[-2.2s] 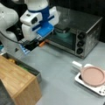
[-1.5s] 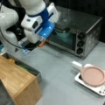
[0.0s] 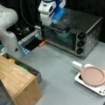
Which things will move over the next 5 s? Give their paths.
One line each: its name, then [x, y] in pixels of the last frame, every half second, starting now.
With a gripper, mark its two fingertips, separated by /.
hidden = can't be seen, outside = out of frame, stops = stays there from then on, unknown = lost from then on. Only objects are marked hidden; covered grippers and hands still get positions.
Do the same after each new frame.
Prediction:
glass oven door: [59, 37] [59, 37] [59, 37] [58, 38] [57, 38] [54, 40] [52, 43] [51, 46] [50, 49] [50, 51] [50, 52]
gripper: [53, 25]/[60, 16] [57, 21]/[63, 12] [58, 21]/[64, 12] [57, 23]/[63, 14] [53, 29]/[59, 20] [51, 34]/[56, 24] [46, 42]/[51, 31] [46, 46]/[50, 35] [45, 51]/[48, 40] [44, 53]/[47, 41] [44, 52]/[48, 40]

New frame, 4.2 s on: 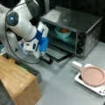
glass oven door: [50, 50] [50, 51] [50, 52] [50, 53] stops
gripper: [44, 53]/[48, 41] [44, 52]/[48, 41] [45, 51]/[49, 39] [50, 47]/[51, 35] [51, 45]/[50, 34] [53, 42]/[51, 31] [55, 42]/[53, 32] [55, 44]/[52, 34] [55, 46]/[51, 36] [55, 45]/[51, 35] [56, 44]/[52, 34]

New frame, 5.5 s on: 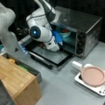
metal oven tray: [65, 35] [65, 35] [64, 36] [64, 36] [62, 37] [60, 39] [58, 41] [57, 43] stops
teal bowl: [63, 31] [63, 31] [63, 32] [62, 32] [61, 33] [58, 36] [56, 38] [55, 39] stops
orange toy food: [65, 31] [65, 31] [65, 31] [64, 32] [62, 33] [60, 35] [57, 38] [55, 39] stops
gripper: [57, 43]/[53, 33] [57, 43]/[53, 33] [56, 42]/[53, 35] [54, 39]/[54, 37] [53, 40]/[52, 39] [50, 43]/[49, 42] [47, 45]/[47, 44] [47, 48]/[46, 44] [48, 51]/[45, 41] stops

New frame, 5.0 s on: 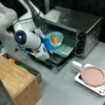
teal bowl: [54, 40] [54, 40] [57, 40] [59, 40] stops
orange toy food: [55, 40] [55, 40] [58, 41] [60, 41] stops
gripper: [48, 51]/[45, 41] [48, 51]/[45, 41] [48, 54]/[47, 43] [47, 53]/[49, 43] [47, 51]/[49, 42] [44, 47]/[46, 37] [45, 46]/[48, 36] [50, 46]/[54, 37] [54, 49]/[58, 39] [54, 51]/[58, 42] [53, 52]/[58, 43]

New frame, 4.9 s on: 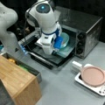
teal bowl: [60, 40] [60, 40] [57, 42] [57, 41] [58, 40] [58, 40] [58, 41] [58, 42] [58, 43] [58, 47] [62, 52]
orange toy food: [60, 41] [60, 41] hidden hidden hidden hidden hidden hidden [56, 43] [56, 47] hidden
gripper: [53, 52]/[58, 43] [53, 51]/[56, 45] [53, 49]/[54, 48] [54, 47]/[54, 47] [54, 46]/[54, 46] [54, 46]/[54, 46] [53, 47]/[53, 47] [53, 48]/[53, 47] [53, 48]/[53, 48] [52, 53]/[52, 53] [55, 58]/[55, 57]

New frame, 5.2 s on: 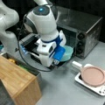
teal bowl: [63, 53] [71, 62] [73, 68] [78, 77] [81, 85] [82, 92] [82, 95] [81, 98] [80, 98] stops
orange toy food: hidden [70, 62] [76, 67] [80, 77] hidden hidden hidden hidden [83, 100] [83, 101] [83, 101]
gripper: [57, 60]/[58, 59] [64, 68]/[64, 68] [66, 74]/[66, 74] [70, 84]/[70, 84] [74, 92]/[74, 92] [75, 100]/[75, 99] [74, 103]/[75, 103] outside/[75, 103] outside/[76, 100] outside/[76, 99] [69, 100]/[77, 87]

